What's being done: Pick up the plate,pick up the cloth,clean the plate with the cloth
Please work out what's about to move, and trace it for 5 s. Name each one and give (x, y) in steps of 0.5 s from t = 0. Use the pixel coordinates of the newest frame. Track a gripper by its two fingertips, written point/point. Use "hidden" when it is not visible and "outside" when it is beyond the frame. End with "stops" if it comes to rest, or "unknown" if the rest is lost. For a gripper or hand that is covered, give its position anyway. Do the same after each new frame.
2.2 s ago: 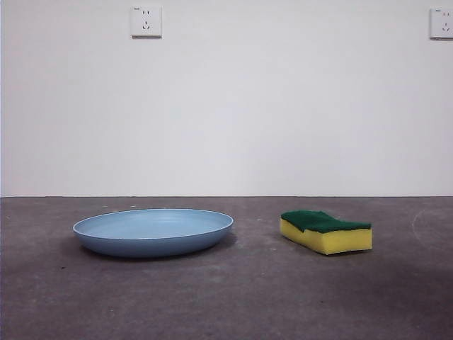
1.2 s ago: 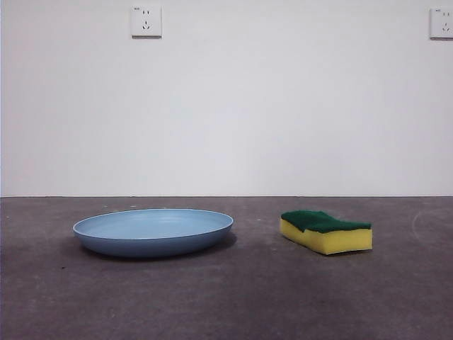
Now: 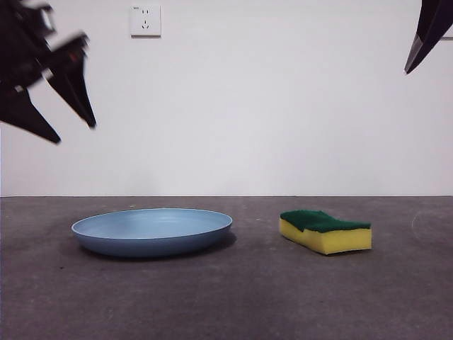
blue plate: (153, 232) (153, 232) (153, 231) (151, 175) (141, 87) (135, 69) (135, 70) (183, 91) (232, 100) (228, 107) (221, 106)
yellow and green sponge: (326, 232) (326, 232) (326, 232) (326, 232) (326, 232) (326, 232) (324, 220) (278, 138) (226, 82) (253, 100) (249, 97)
left gripper: (59, 142)/(93, 127) (76, 212)/(112, 206) (84, 229)/(108, 227) (94, 164)/(99, 164) (85, 72)/(89, 70) (79, 54)/(83, 52) (79, 54)/(83, 53) (122, 78)/(127, 76) (165, 87)/(170, 85) (162, 89)/(166, 88) (155, 89)/(160, 87)
right gripper: (406, 73)/(452, 103) (407, 73)/(452, 103) (403, 68)/(452, 98) (361, 78)/(421, 110) (305, 159)/(364, 176) (297, 226)/(345, 222) (310, 222)/(332, 217) (273, 134)/(284, 134) (222, 77)/(232, 79) (249, 99)/(258, 98) (245, 97)/(254, 96)

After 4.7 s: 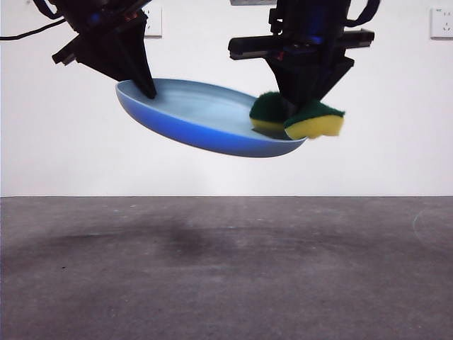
blue plate: (210, 118) (230, 95) (210, 114) (176, 194) (155, 234) stops
yellow and green sponge: (297, 117) (206, 79) (289, 113) (321, 112) (320, 107) (338, 147) (332, 226) (338, 229) stops
left gripper: (148, 98)/(153, 97) (161, 81)/(166, 79) (149, 93)/(154, 92) (123, 164)/(131, 165) (95, 189)/(127, 190) (99, 84)/(156, 75) outside (47, 18)/(102, 6) (38, 12)/(96, 6) (13, 37)/(63, 29) (0, 56)/(36, 44)
right gripper: (292, 119)/(302, 115) (203, 78)/(212, 80) (283, 116)/(293, 114) (313, 117)/(322, 113) (313, 111)/(323, 107) (336, 147)/(346, 144) (323, 221)/(341, 218) (303, 210)/(352, 207) (300, 90)/(333, 89) (333, 24)/(339, 26) (383, 69)/(386, 74)

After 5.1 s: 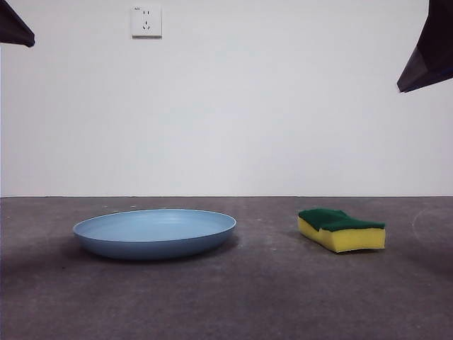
left gripper: (0, 57)/(33, 45) (0, 89)/(20, 77) outside outside outside outside outside outside outside outside outside
right gripper: (398, 85)/(401, 91) (398, 86)/(401, 93) (398, 86)/(401, 93) (398, 86)/(401, 93) (399, 86)/(402, 93) (409, 78)/(413, 85) outside outside outside outside outside

